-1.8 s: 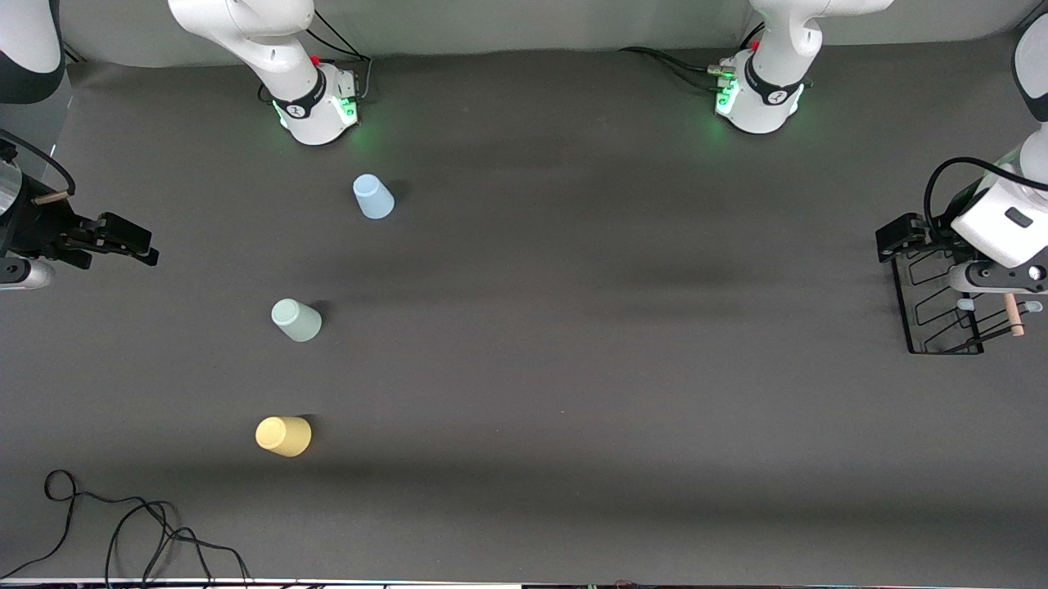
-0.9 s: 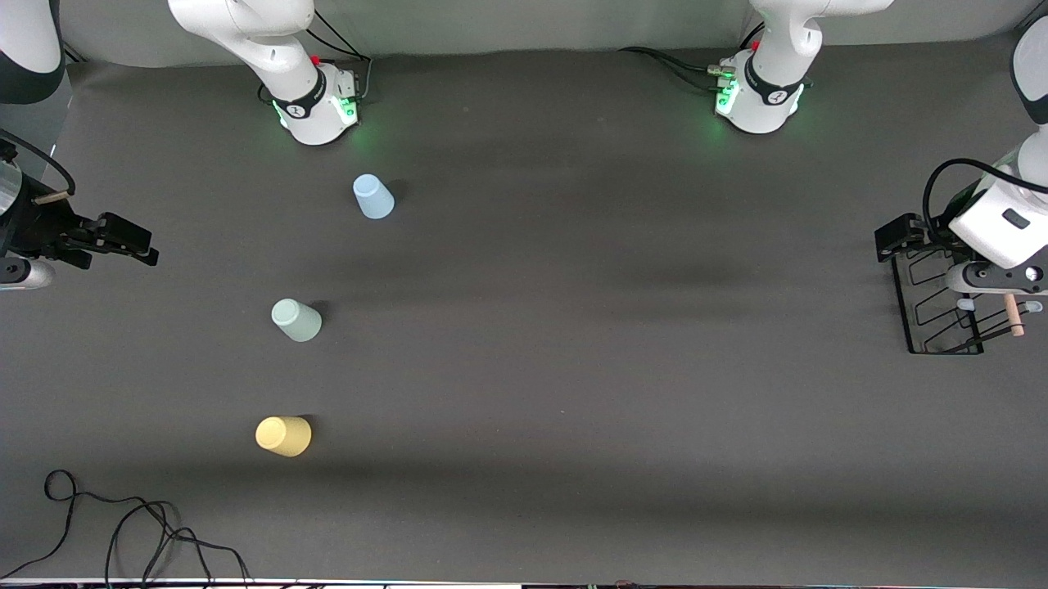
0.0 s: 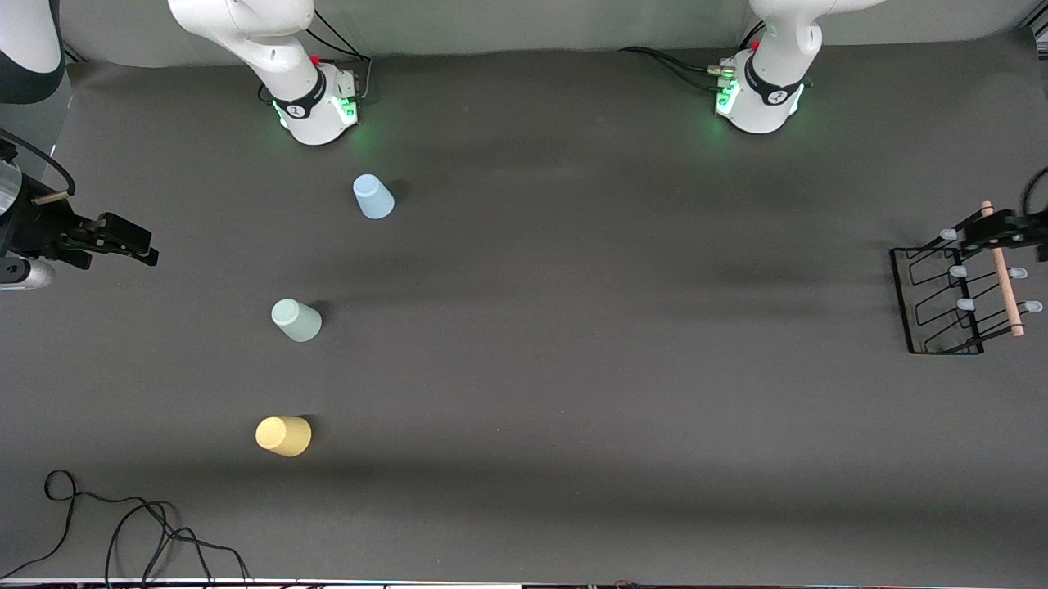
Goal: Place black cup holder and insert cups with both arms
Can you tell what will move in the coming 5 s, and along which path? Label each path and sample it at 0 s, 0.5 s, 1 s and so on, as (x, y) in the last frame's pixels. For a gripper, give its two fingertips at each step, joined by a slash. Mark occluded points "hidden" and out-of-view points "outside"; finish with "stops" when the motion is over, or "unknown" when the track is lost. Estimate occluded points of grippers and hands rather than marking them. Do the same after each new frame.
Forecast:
black wire cup holder with wooden handle: (963, 288) (963, 288) (963, 288) (963, 288) (963, 288) (967, 288) (943, 290) (874, 294) (806, 298) (663, 298) (553, 289)
robot's left gripper: (967, 251)/(1040, 255) (1040, 263)/outside (1027, 288)/outside (995, 291)/(1039, 300) (988, 293)/(1023, 297) (993, 294)/(1002, 295) (998, 292)/(1007, 294) (953, 297)/(963, 299) (831, 308)/(841, 309) (674, 306)/(684, 306) (546, 291)/(555, 289)
robot's right gripper: (92, 263)/(154, 260) (92, 263)/(154, 260) (92, 263)/(154, 260) (93, 264)/(155, 261) (94, 264)/(155, 261) (94, 264)/(155, 261) (97, 264)/(158, 261) (105, 265)/(167, 260) (144, 263)/(203, 256) (167, 242)/(222, 235) (235, 299)/(281, 294)

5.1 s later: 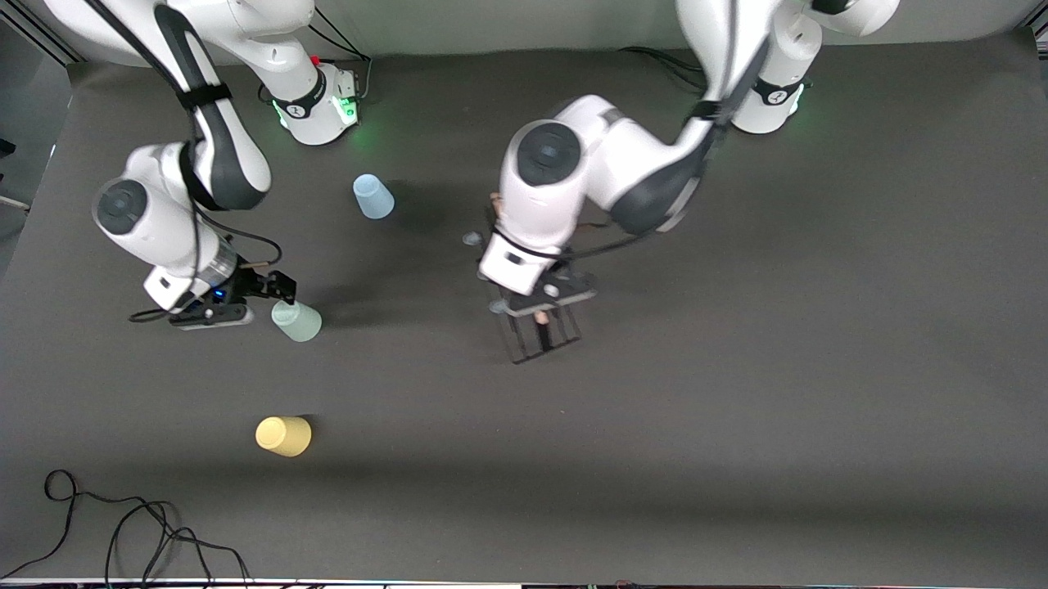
black wire cup holder with wooden handle: (529, 286) (508, 275) (487, 263) stops
pale green cup: (296, 321) (296, 322) (296, 324) (257, 296) (208, 259) (245, 231) (377, 190) (409, 202) (437, 216) (451, 221) (454, 219)
robot's left gripper: (519, 284)/(528, 281) (467, 249)/(476, 248) (467, 252)/(475, 251) (463, 255)/(484, 254) (481, 267)/(532, 263) (627, 223)/(692, 222) (839, 264)/(911, 270) (877, 281)/(944, 284) (878, 254)/(947, 257) stops
robot's right gripper: (246, 306)/(291, 301) (269, 316)/(310, 312) (278, 319)/(307, 317) (246, 307)/(278, 303) (184, 254)/(222, 250) (220, 220)/(256, 229) (356, 169)/(386, 190) (407, 179)/(431, 200) (429, 198)/(451, 218) (444, 211)/(465, 231) (430, 195)/(460, 227)

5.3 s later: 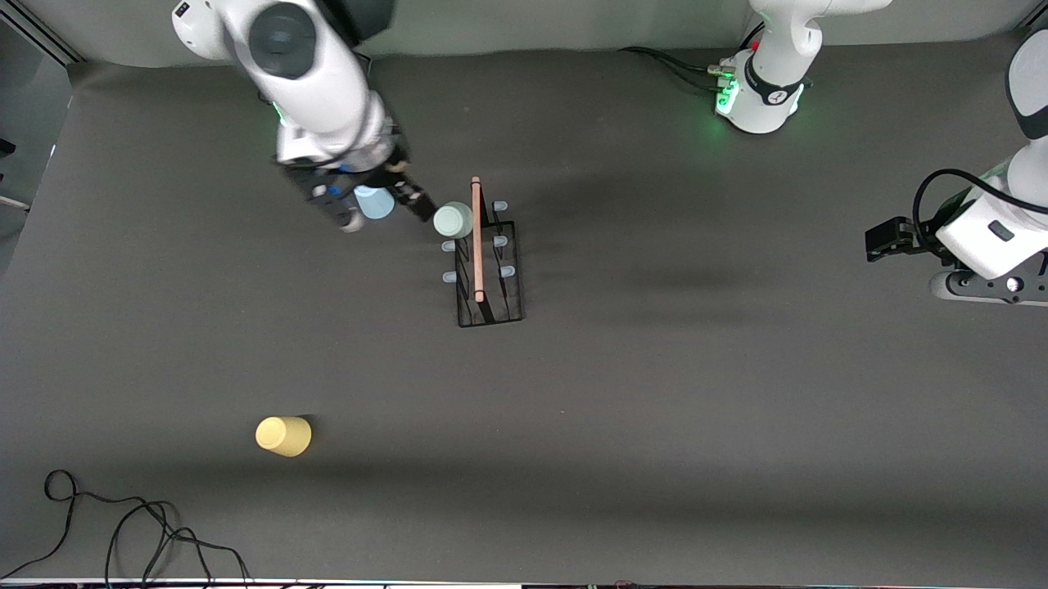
yellow cup: (283, 435) (283, 435) (283, 435) (283, 435) (283, 435) (265, 427) (228, 404) (203, 314) (325, 287) (429, 265) (438, 277)
robot's right gripper: (387, 182)/(425, 215) (233, 270)/(286, 284) (166, 366)/(224, 365) (224, 429)/(275, 424) (247, 440)/(293, 434) (261, 439)/(292, 435) (199, 410)/(238, 401) (182, 306)/(224, 308) (334, 255)/(369, 277) (416, 247)/(442, 271) (425, 266)/(448, 289)

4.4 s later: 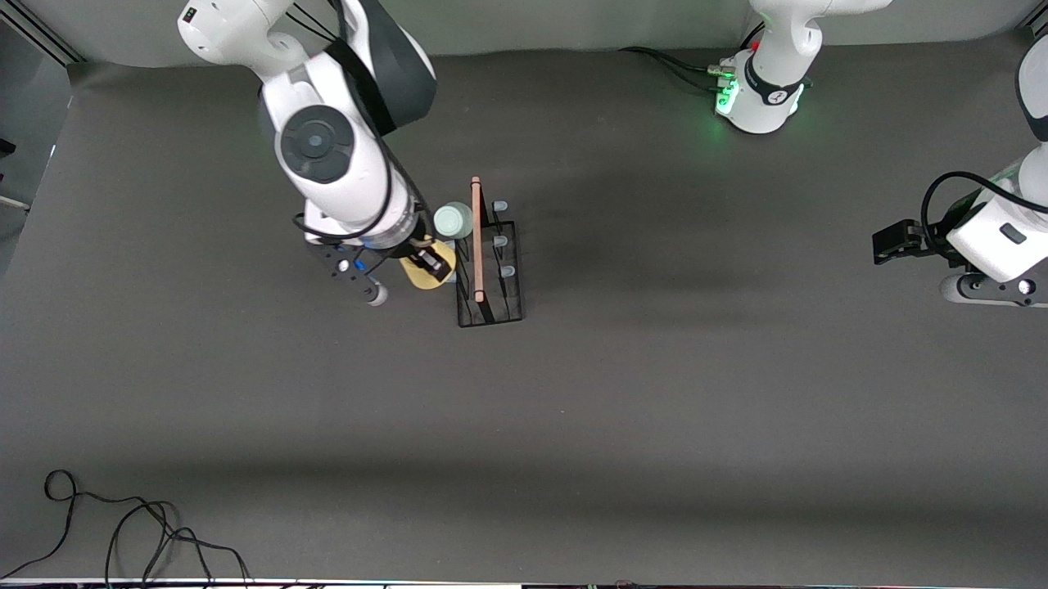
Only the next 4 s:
yellow cup: (427, 263) (437, 275) (446, 287) stops
robot's right gripper: (410, 247)/(437, 271) (423, 265)/(447, 287) (433, 275)/(456, 296) (434, 272)/(465, 302) (399, 228)/(439, 265) (287, 223)/(339, 248) (152, 239)/(209, 244) (82, 250)/(143, 248) (84, 252)/(147, 248)

